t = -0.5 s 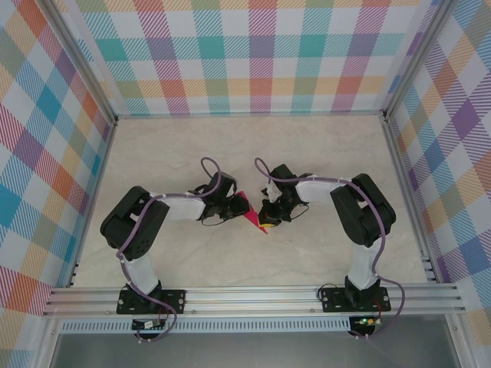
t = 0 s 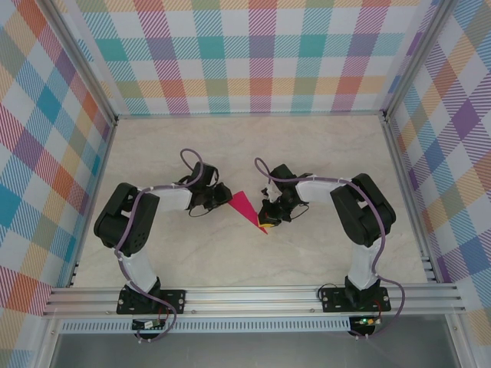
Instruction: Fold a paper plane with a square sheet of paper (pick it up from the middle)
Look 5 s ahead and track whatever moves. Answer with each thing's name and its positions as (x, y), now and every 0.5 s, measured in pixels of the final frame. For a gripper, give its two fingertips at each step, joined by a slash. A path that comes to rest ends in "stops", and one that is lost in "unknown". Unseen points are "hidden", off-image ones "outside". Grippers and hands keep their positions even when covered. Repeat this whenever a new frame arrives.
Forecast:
red folded paper sheet: (246, 209) (247, 209) (248, 209) (248, 209) (248, 209) (249, 207) (261, 195) (265, 205) (261, 207) (257, 209) (257, 209)
robot's left gripper: (226, 199)/(229, 197) (210, 194)/(218, 190) (221, 205)/(238, 200) (235, 207)/(251, 204) (236, 209)/(243, 207) (242, 199)/(242, 199) (253, 190)/(253, 190) (255, 199)/(255, 199) (246, 209)/(246, 209) stops
robot's right gripper: (261, 228)/(261, 228) (257, 217)/(265, 218) (276, 201)/(298, 203) (288, 198)/(313, 203) (288, 201)/(312, 205) (287, 201)/(312, 205) (285, 192)/(306, 197) (274, 201)/(284, 205) (258, 206)/(268, 208) (255, 211)/(265, 213) (253, 221)/(264, 222)

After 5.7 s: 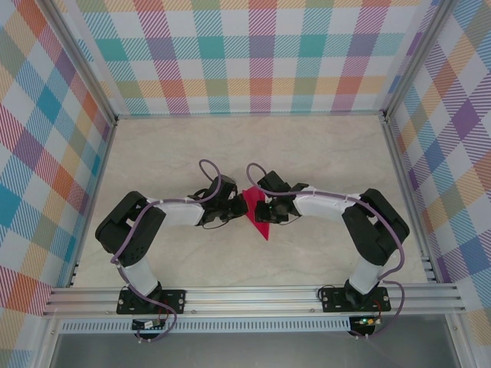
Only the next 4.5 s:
red folded paper sheet: (257, 209) (259, 208) (260, 204) (257, 191) (253, 178) stops
robot's left gripper: (246, 208)/(246, 208) (234, 207)/(242, 204) (206, 206)/(224, 199) (198, 212)/(218, 203) (183, 210)/(206, 199) (177, 208)/(201, 197) (154, 188)/(180, 177) (140, 192)/(167, 184) (155, 183)/(180, 180) (157, 184)/(182, 182)
robot's right gripper: (258, 219)/(264, 219) (259, 217)/(262, 217) (260, 209)/(261, 209) (260, 209)/(262, 209) (254, 184)/(255, 184) (250, 185)/(256, 185) (267, 153)/(295, 155) (336, 178)/(364, 184) (328, 178)/(355, 180) (327, 174)/(353, 176)

